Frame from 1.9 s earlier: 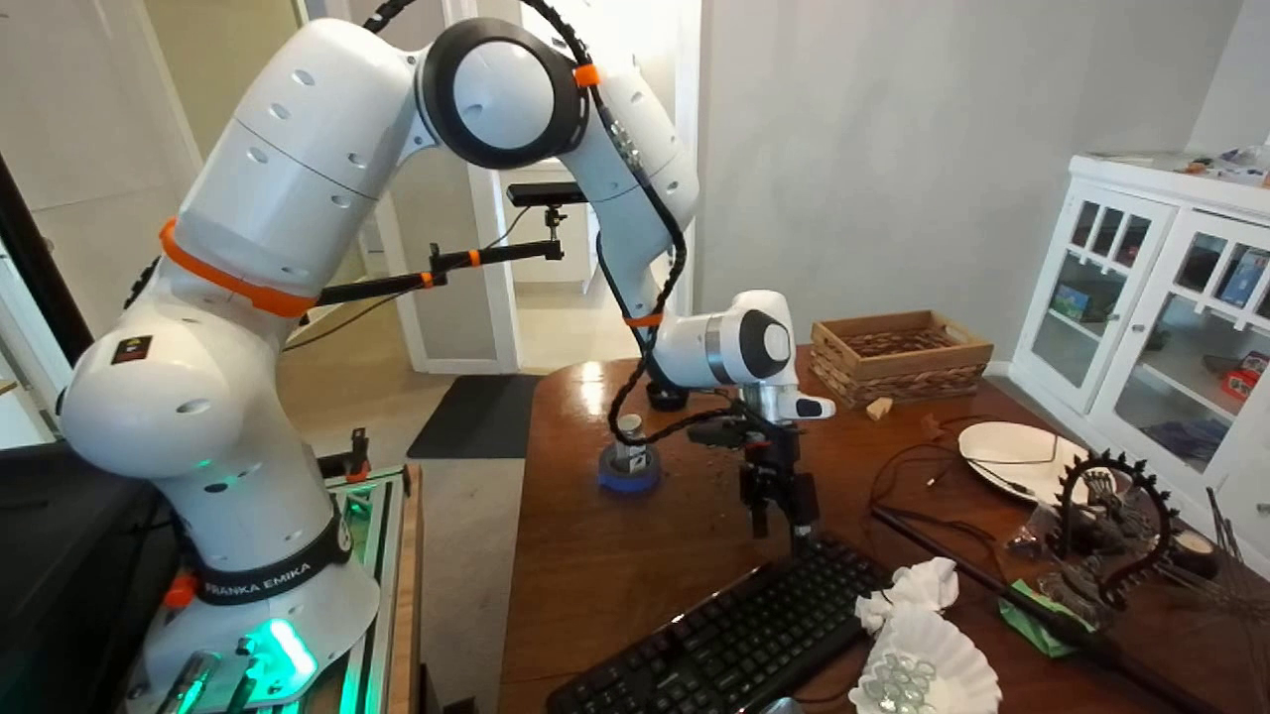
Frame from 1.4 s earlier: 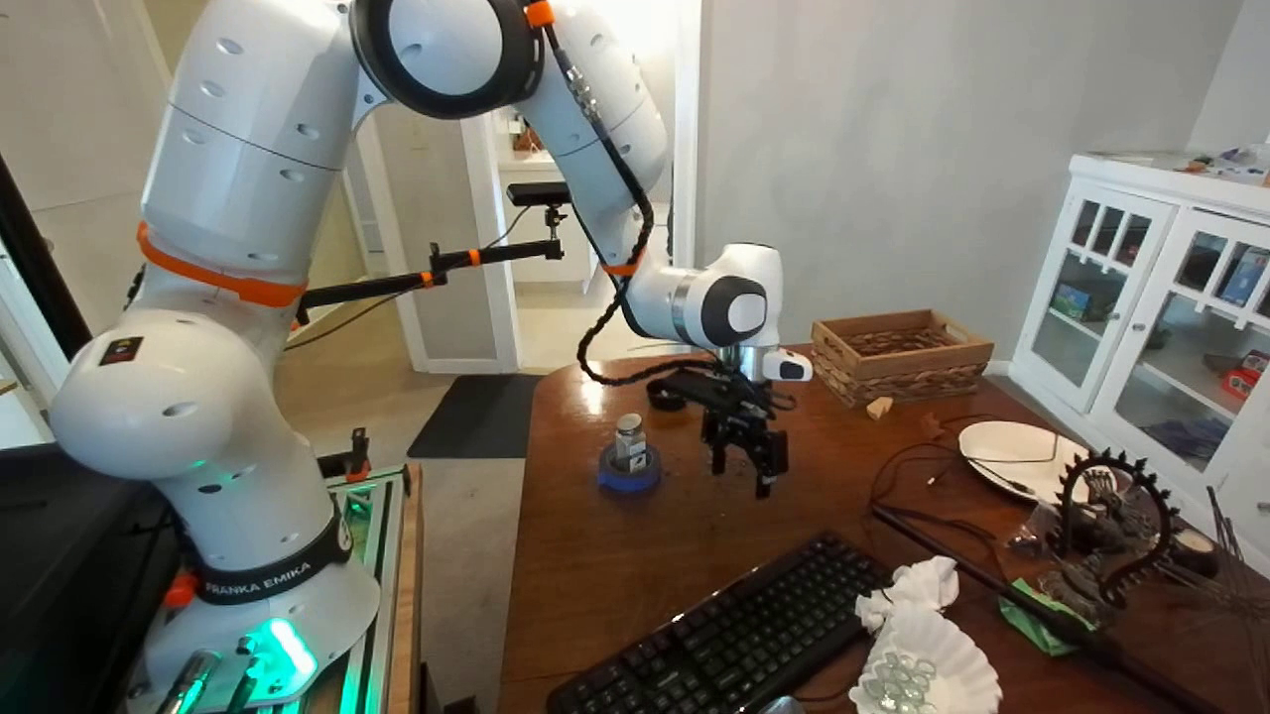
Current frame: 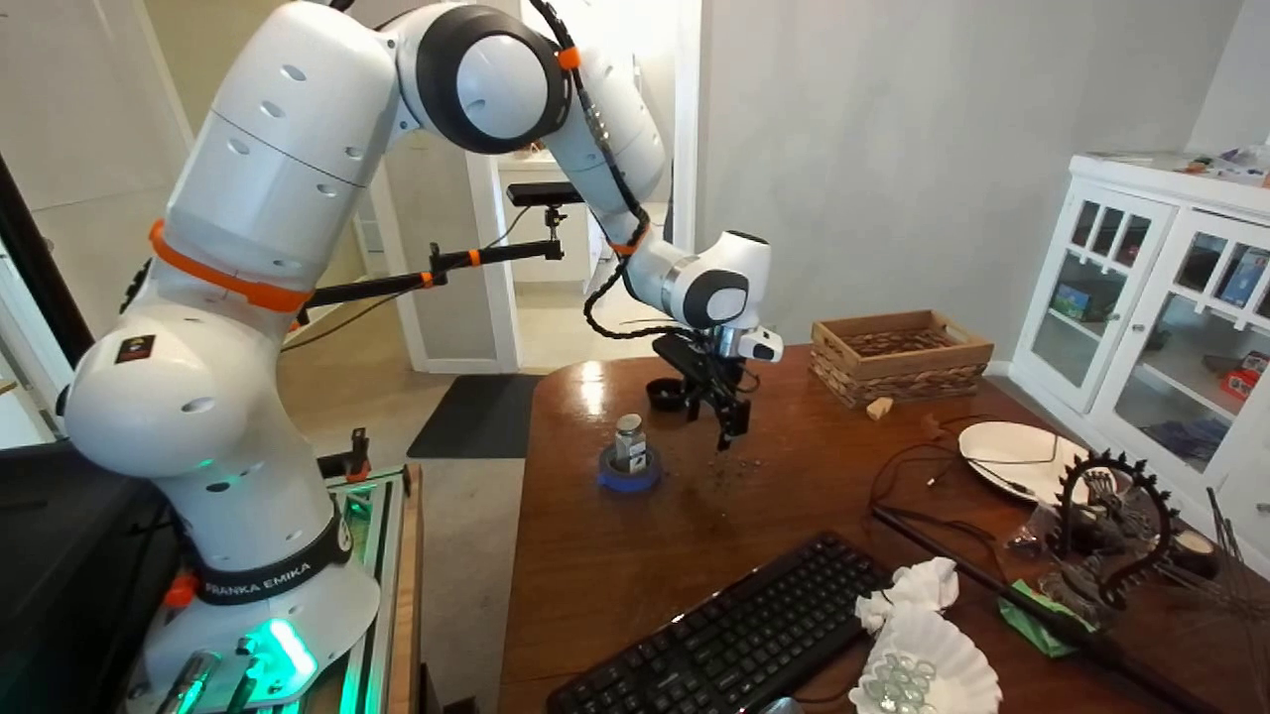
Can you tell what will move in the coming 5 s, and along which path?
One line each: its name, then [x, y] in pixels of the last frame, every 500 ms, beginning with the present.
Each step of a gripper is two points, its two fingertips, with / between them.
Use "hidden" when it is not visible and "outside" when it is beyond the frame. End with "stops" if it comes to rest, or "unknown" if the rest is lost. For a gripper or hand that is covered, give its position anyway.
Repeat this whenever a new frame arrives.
glass shaker with metal lid: [631, 446] [631, 446] [631, 446] [631, 447] [630, 447] [629, 448] [632, 444] [654, 429] [693, 422] [716, 442] [747, 472]
gripper: [723, 448]/[693, 423] [707, 451]/[680, 426] [682, 454]/[654, 429] [661, 463]/[633, 436] [650, 465]/[621, 438] [632, 468]/[614, 450] [628, 465]/[612, 450] [653, 444]/[636, 429] [699, 447]/[681, 432] [712, 463]/[694, 447] [743, 497]/[728, 481]

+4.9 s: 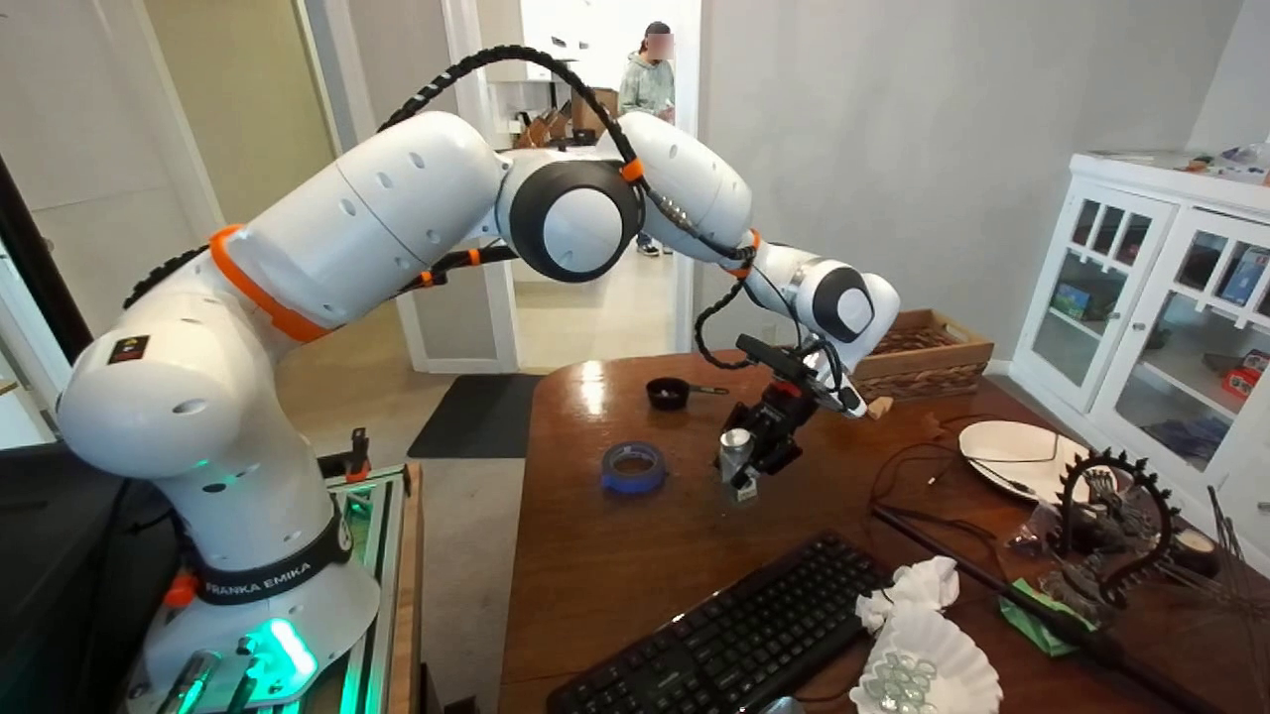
glass shaker with metal lid: [738, 464] [803, 524] [828, 581] [831, 598] [831, 635] [821, 657] [826, 661] [828, 664] [828, 661] stops
gripper: [735, 488]/[719, 472] [797, 543]/[784, 527] [813, 593]/[806, 576] [814, 608]/[810, 590] [811, 647]/[810, 626] [797, 676]/[799, 649] [802, 676]/[806, 645] [801, 676]/[807, 644] [801, 682]/[807, 646] [792, 701]/[801, 634] [814, 701]/[820, 631]

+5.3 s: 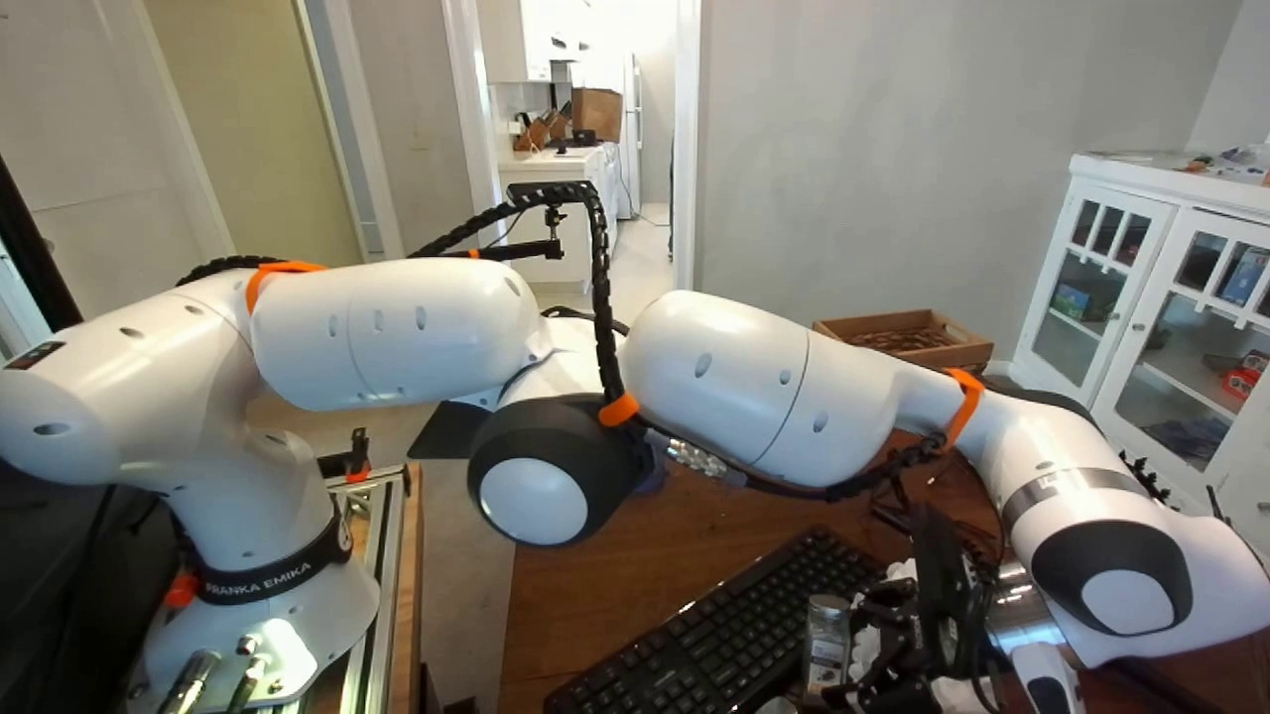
glass shaker with metal lid: [828, 653] [831, 669] [833, 695] [832, 706] stops
gripper: [826, 703]/[831, 634] [812, 701]/[817, 638] [808, 690]/[815, 637] [814, 660]/[815, 615] [828, 584]/[807, 546] [849, 547]/[813, 511] [855, 523]/[816, 488] [861, 481]/[810, 446] [874, 473]/[817, 442] [870, 475]/[814, 444] [846, 458]/[793, 432]

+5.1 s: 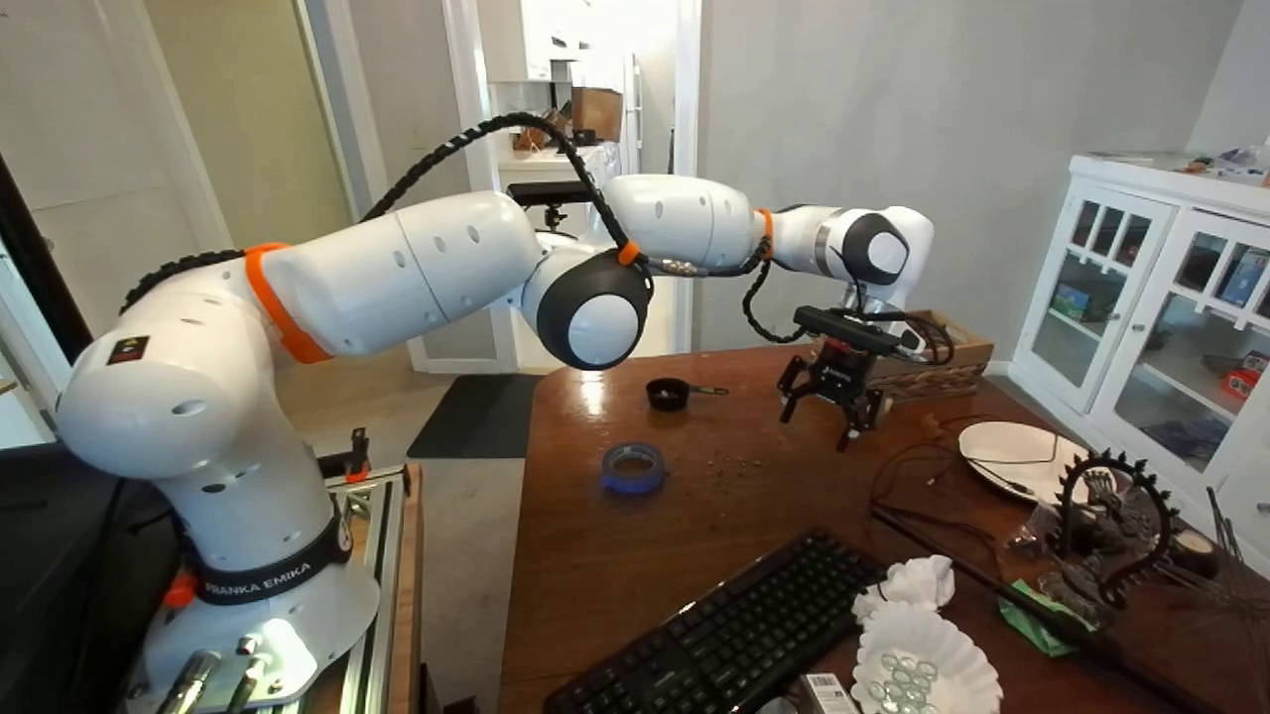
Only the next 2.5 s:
gripper: [839, 452]/[787, 426] [815, 429]/[763, 409] [829, 416]/[776, 400] [818, 385]/[774, 368] [820, 370]/[785, 352] [821, 369]/[787, 352]

